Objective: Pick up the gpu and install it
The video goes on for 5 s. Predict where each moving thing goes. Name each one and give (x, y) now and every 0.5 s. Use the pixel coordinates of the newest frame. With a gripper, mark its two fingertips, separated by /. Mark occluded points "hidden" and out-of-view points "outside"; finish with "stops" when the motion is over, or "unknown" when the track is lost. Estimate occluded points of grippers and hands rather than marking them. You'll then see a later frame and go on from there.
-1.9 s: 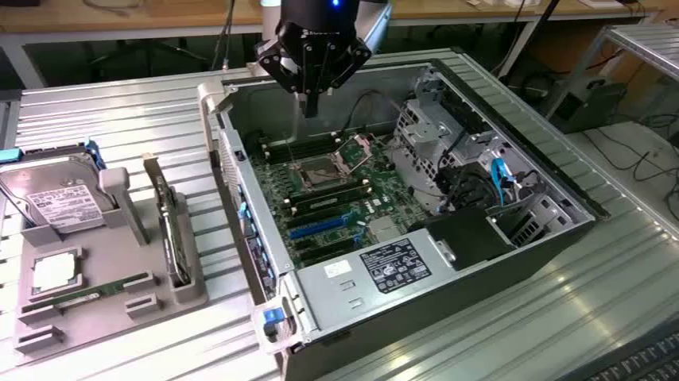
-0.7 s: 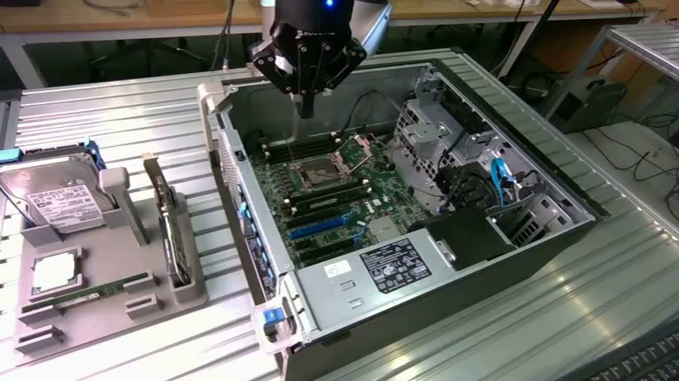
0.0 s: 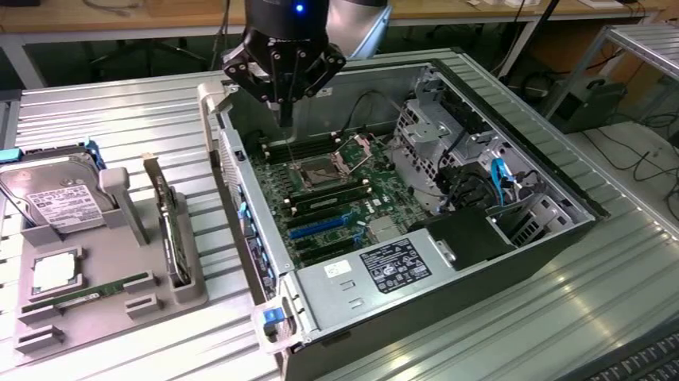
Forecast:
gripper: (284, 122)/(283, 123) (271, 129)/(270, 129) (256, 135)/(255, 135) (228, 145)/(227, 145) (205, 154)/(204, 154) (181, 165)/(180, 165) (152, 180)/(152, 180) (152, 180)/(151, 180) (152, 180)/(151, 180) (159, 179)/(144, 182) (169, 180)/(137, 186)

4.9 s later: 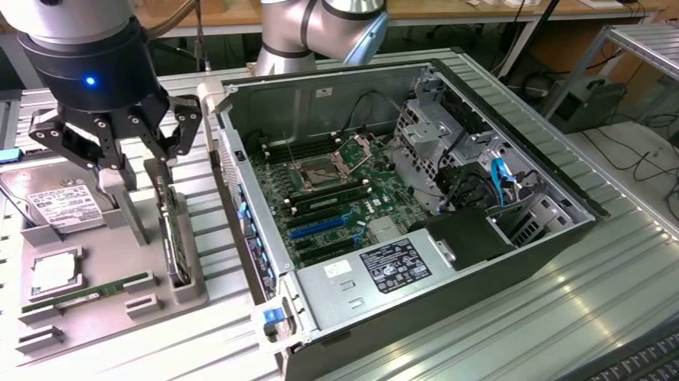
gripper: (168, 179)/(136, 185) (170, 185)/(139, 190) (172, 193)/(142, 198) (173, 199)/(143, 205) (173, 206)/(144, 212) (175, 215)/(147, 221) (178, 221)/(151, 227) (180, 225)/(153, 231) (181, 229)/(155, 235) (182, 232)/(156, 237) (185, 233)/(159, 239)

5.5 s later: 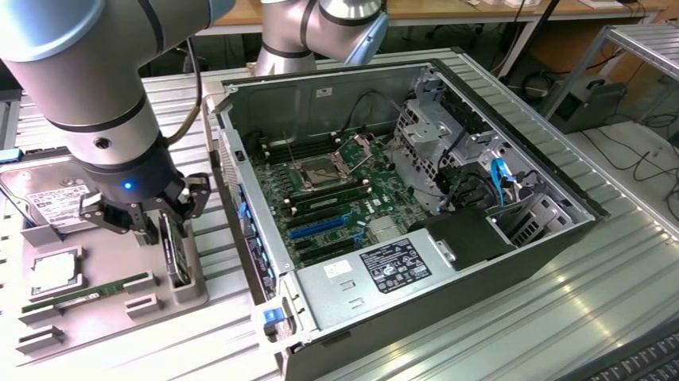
graphics card: (172, 228) (172, 228) (172, 228) (172, 228) (170, 227) (170, 225) (170, 223) (168, 219) (166, 214) (163, 210) (163, 204)
gripper: (184, 233)/(159, 239) (183, 233)/(158, 239) (183, 233)/(158, 239) (180, 234)/(162, 238) (178, 235)/(164, 238) (179, 235)/(165, 238) (180, 234)/(167, 237) (180, 233)/(168, 237) (178, 228)/(165, 232) (174, 218)/(160, 222) (169, 204)/(155, 207)

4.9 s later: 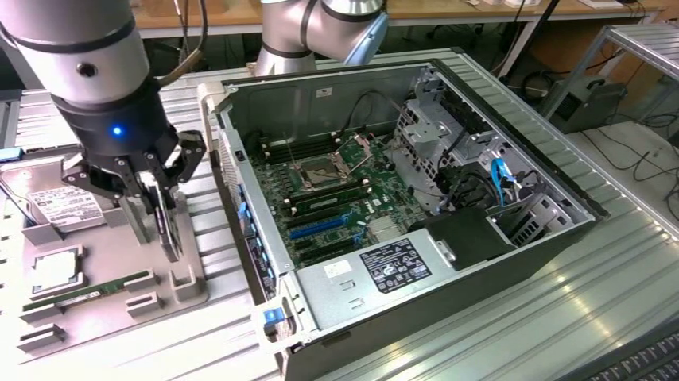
graphics card: (161, 206) (168, 195) (175, 183) (182, 172) (189, 160) (206, 152) (228, 146) (252, 141) (277, 137) (297, 135) (315, 134)
gripper: (170, 207)/(156, 211) (170, 193)/(155, 197) (173, 182)/(158, 186) (181, 167)/(165, 170) (191, 150)/(175, 154) (209, 138)/(192, 141) (229, 131)/(212, 134) (257, 126)/(242, 128) (280, 121)/(266, 124) (299, 119)/(285, 121) (317, 120)/(304, 122)

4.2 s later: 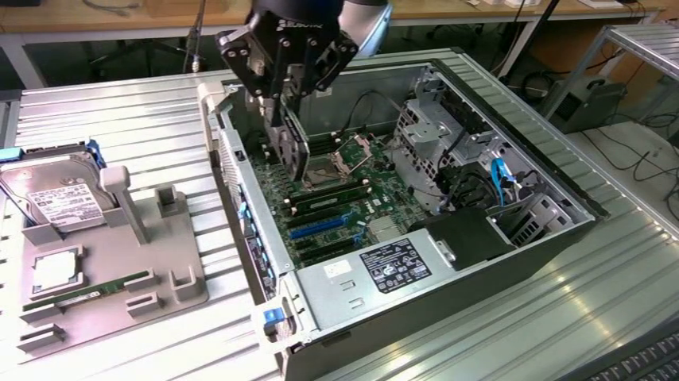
graphics card: (286, 135) (304, 134) (322, 133) (340, 132) (353, 133) (364, 133) stops
gripper: (288, 120)/(274, 122) (307, 119)/(293, 121) (324, 121)/(311, 123) (344, 124)/(332, 126) (362, 127)/(351, 128) (378, 130)/(368, 132) stops

